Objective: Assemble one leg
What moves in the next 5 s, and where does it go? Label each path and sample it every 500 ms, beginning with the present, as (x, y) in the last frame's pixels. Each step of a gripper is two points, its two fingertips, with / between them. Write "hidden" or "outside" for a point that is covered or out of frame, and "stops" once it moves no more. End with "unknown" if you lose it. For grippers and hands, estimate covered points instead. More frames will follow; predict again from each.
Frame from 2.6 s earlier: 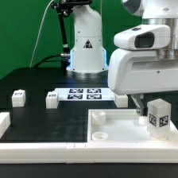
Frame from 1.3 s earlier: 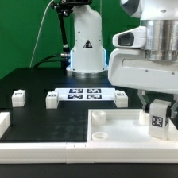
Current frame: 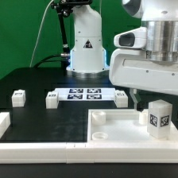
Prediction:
gripper: (143, 111)/(176, 118) (143, 114)/outside (143, 116)/(173, 113) (151, 115)/(166, 115) (152, 114)/(168, 117) (154, 114)/(165, 119) (154, 113)/(167, 120) (152, 114)/outside (150, 117)/outside (149, 119)/outside (150, 119)/(175, 115)

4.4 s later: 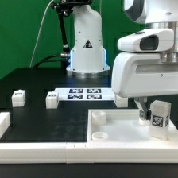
gripper: (149, 119)/outside (149, 119)/(175, 115) (155, 118)/(169, 116) (154, 118)/(169, 117) (151, 118)/(166, 120) (148, 119)/(160, 123) (147, 117)/(161, 124) (145, 114)/(176, 121) (154, 116)/outside (148, 119)/(175, 116) (153, 119)/(171, 117)

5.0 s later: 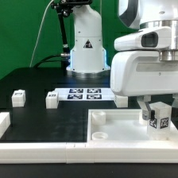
gripper: (153, 119)/(171, 117) (155, 119)/(169, 118) (151, 119)/(167, 119) (148, 117)/(161, 120) (149, 116)/(156, 120) (150, 115)/(156, 121) (148, 114)/(170, 122) (146, 116)/outside (146, 117)/outside (152, 117)/(171, 117) (152, 117)/(168, 117)

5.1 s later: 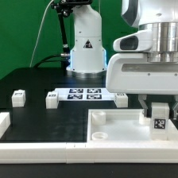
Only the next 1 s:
white table leg with tags: (160, 122) (152, 121) (141, 121)
white square tabletop: (130, 128) (125, 127) (116, 125)
gripper: (152, 117)/(168, 118) (146, 116)/(162, 118) (132, 114)/(145, 118)

